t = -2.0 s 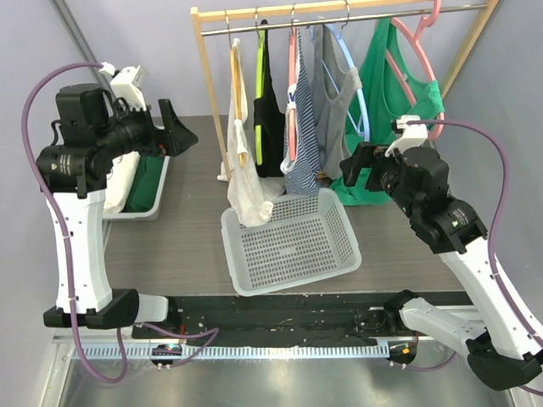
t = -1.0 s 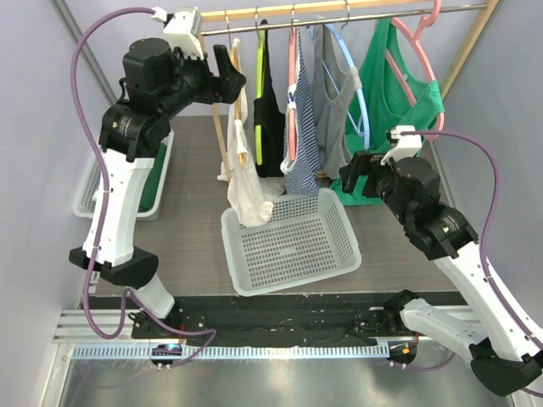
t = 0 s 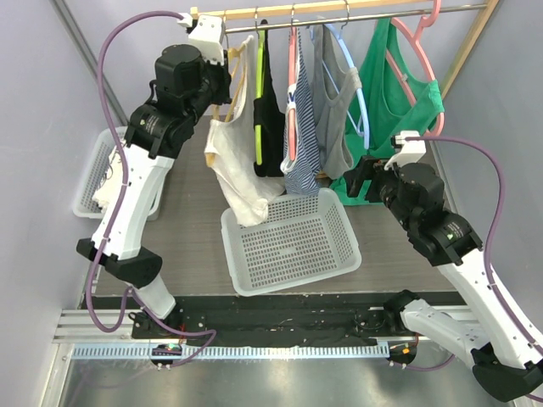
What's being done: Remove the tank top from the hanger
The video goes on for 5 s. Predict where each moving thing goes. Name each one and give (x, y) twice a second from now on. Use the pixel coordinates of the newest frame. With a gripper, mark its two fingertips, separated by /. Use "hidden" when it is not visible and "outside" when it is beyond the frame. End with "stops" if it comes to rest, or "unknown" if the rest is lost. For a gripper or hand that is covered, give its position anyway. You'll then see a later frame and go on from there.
white tank top: (240, 148) (238, 148) (230, 145) (215, 155) (198, 168) (194, 178) (201, 184) (224, 182) (252, 163) (246, 151) (237, 143)
yellow hanger: (227, 93) (224, 92) (216, 90) (195, 106) (172, 126) (141, 131) (104, 119) (94, 81) (109, 42) (117, 25) (105, 23)
light grey perforated basket: (290, 241) (290, 241) (290, 241) (290, 241) (290, 241) (291, 244) (292, 251) (294, 254) (294, 254) (292, 251) (286, 244)
lime green hanger: (259, 89) (259, 89) (258, 89) (257, 89) (255, 89) (261, 89) (273, 89) hidden hidden hidden hidden
robot's left gripper: (225, 75)/(230, 76) (223, 74)/(224, 74) (219, 63)/(220, 63) (201, 96)/(202, 97) (150, 120)/(151, 121) (113, 141)/(114, 143) (59, 146)/(60, 148) (38, 97)/(40, 100) (78, 47)/(79, 49) (88, 27)/(89, 29) (78, 22)/(79, 24)
robot's right gripper: (347, 172)/(375, 172) (348, 172)/(372, 172) (349, 172)/(371, 172) (348, 172)/(370, 172) (343, 169)/(364, 169) (339, 168)/(360, 167) (318, 185)/(342, 174) (306, 211)/(320, 188) (292, 232)/(298, 227) (268, 230)/(271, 228) (255, 218)/(257, 217)

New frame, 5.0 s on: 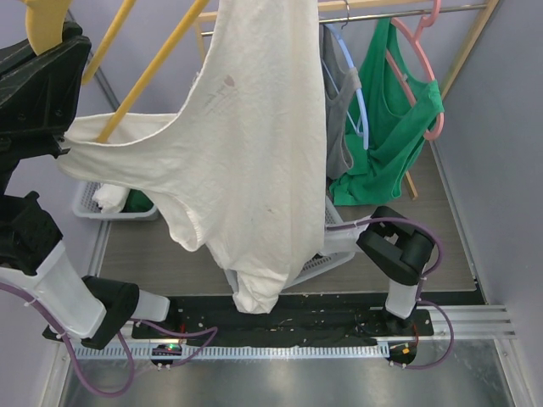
white tank top: (238, 144) (234, 136) (230, 122) (227, 115) (227, 114) (229, 123) (230, 133) (236, 191) (239, 221) (238, 230) (236, 231)
yellow hanger: (106, 24) (98, 13) (94, 4) (122, 2) (131, 2) (139, 10) (146, 19) (198, 107) (227, 153) (229, 168) (228, 170)
light grey perforated basket: (287, 245) (284, 238) (283, 233) stops
robot's left gripper: (79, 23)/(80, 25) (69, 11)/(71, 13) outside outside outside outside outside (178, 119)/(178, 120) (216, 144)/(217, 145) (217, 163)/(217, 164) (216, 165)/(216, 166)
robot's right gripper: (254, 223)/(257, 222) (285, 205)/(297, 203) (303, 191)/(322, 191) (328, 174)/(350, 175) (272, 213)/(284, 203) (267, 209)/(275, 202) (280, 191)/(287, 188) (303, 212)/(328, 195) (312, 180)/(340, 162) (298, 168)/(328, 154) (295, 163)/(312, 155)

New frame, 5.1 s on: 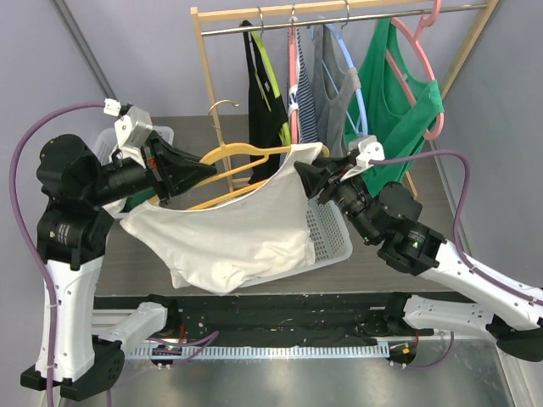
white tank top: (236, 231) (240, 226) (248, 219) (261, 217) (273, 219) (274, 230) (260, 237) (263, 239) stops
yellow hanger: (227, 170) (229, 171) (231, 172) (246, 156) (269, 154) (305, 163) (306, 174) (313, 195) (315, 206) (324, 218) (331, 220)
robot's left gripper: (215, 165)/(216, 165) (215, 164)/(216, 165) (216, 165)/(217, 166) (213, 163)/(213, 164) (229, 159)/(230, 160) (278, 174)/(278, 175) (285, 174)/(285, 175) (288, 195)/(288, 196) (287, 201)/(287, 202) (291, 209)/(291, 210) (261, 145)/(271, 190)
robot's right gripper: (297, 162)/(308, 157) (318, 161)/(320, 160) (346, 153)/(346, 153) (375, 147)/(376, 147) (368, 149)/(369, 149) (367, 157)/(397, 160) (362, 184)/(392, 169) (315, 201)/(331, 174) (335, 220)/(343, 198) (328, 214)/(332, 203) (338, 221)/(338, 220)

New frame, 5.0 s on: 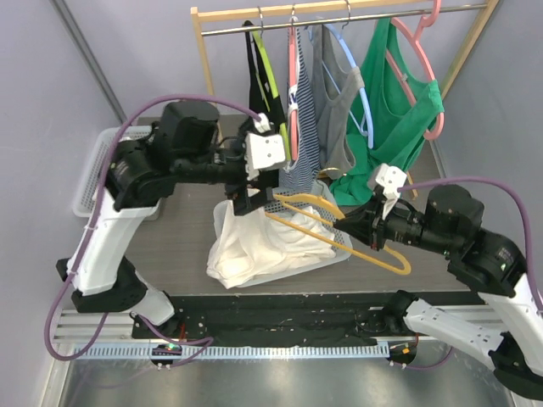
white tank top: (265, 242) (272, 223) (274, 220) (275, 216) (271, 211) (264, 207) (277, 231) (278, 235) (279, 237) stops
yellow hanger: (331, 222) (329, 200) (337, 195) (344, 199) (349, 206) (366, 216) (401, 184) (367, 196) (328, 211) (290, 226) (280, 216)
robot's left gripper: (271, 156)/(277, 200) (220, 142)/(240, 182) (248, 141)/(263, 168) (267, 152)/(267, 152) (251, 132)/(251, 132) (232, 101)/(232, 101) (273, 165)/(273, 167) (255, 171)/(270, 204) (216, 162)/(230, 208) (239, 194)/(239, 234) (247, 210)/(247, 220)
robot's right gripper: (336, 220)/(336, 219) (344, 208)/(345, 207) (352, 200)/(352, 199) (361, 202)/(362, 201) (369, 208)/(369, 207) (392, 230)/(393, 229) (429, 203)/(430, 202) (393, 188)/(394, 188) (323, 206)/(324, 205) (303, 222)/(303, 221) (311, 216)/(311, 215)

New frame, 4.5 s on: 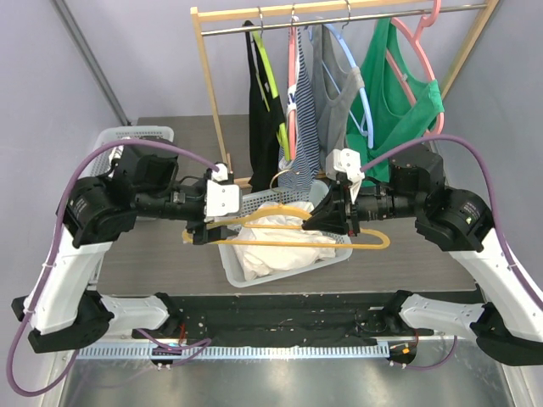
yellow hanger: (286, 227) (280, 215) (273, 202) (225, 188) (192, 167) (193, 133) (204, 106) (214, 92) (223, 81) (229, 83) (225, 88)
lime green hanger: (271, 85) (271, 85) (271, 85) (271, 85) (271, 85) (271, 85) (267, 85) (257, 86) (249, 87) (257, 88) (256, 88)
robot's left gripper: (240, 197)/(240, 232) (248, 212)/(248, 217) (233, 205)/(233, 206) (176, 219)/(176, 219) (167, 210)/(168, 210) (177, 156)/(177, 156) (188, 124)/(188, 124) (212, 111)/(213, 111) (215, 103)/(216, 103) (223, 100)/(224, 100) (216, 108)/(217, 108)
robot's right gripper: (303, 222)/(303, 221) (312, 215)/(312, 214) (317, 204)/(326, 183) (342, 186)/(364, 159) (328, 178)/(348, 156) (337, 181)/(356, 159) (336, 182)/(353, 161) (330, 184)/(345, 164) (333, 185)/(349, 164) (344, 187)/(360, 167) (342, 187)/(359, 168)

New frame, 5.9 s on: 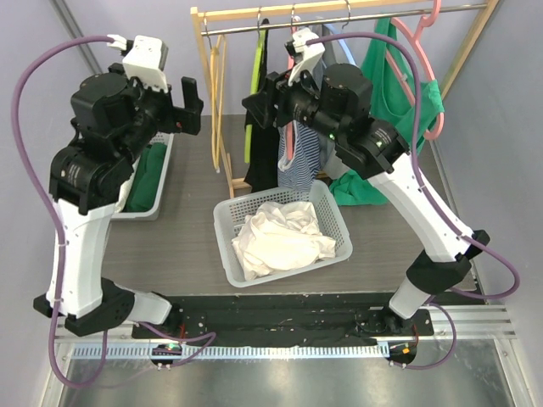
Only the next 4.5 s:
lime green hanger: (254, 88) (250, 87) (259, 88) (265, 88) (266, 88) (271, 87) (264, 86) (283, 85) (269, 86) (254, 88)
robot's left gripper: (160, 92)/(202, 100) (152, 90)/(195, 100) (151, 90)/(195, 100) (149, 90)/(193, 100) (149, 91)/(193, 103) (149, 93)/(193, 104) (151, 96)/(195, 108) (151, 99)/(194, 111) (148, 101)/(191, 113) (145, 105)/(189, 117)
robot's right gripper: (243, 101)/(260, 92) (249, 112)/(272, 102) (279, 116)/(310, 107) (246, 116)/(280, 106) (255, 120)/(288, 110) (267, 121)/(285, 115) (274, 115)/(278, 114) (289, 110)/(294, 108) (271, 110)/(276, 108) (250, 109)/(271, 101)

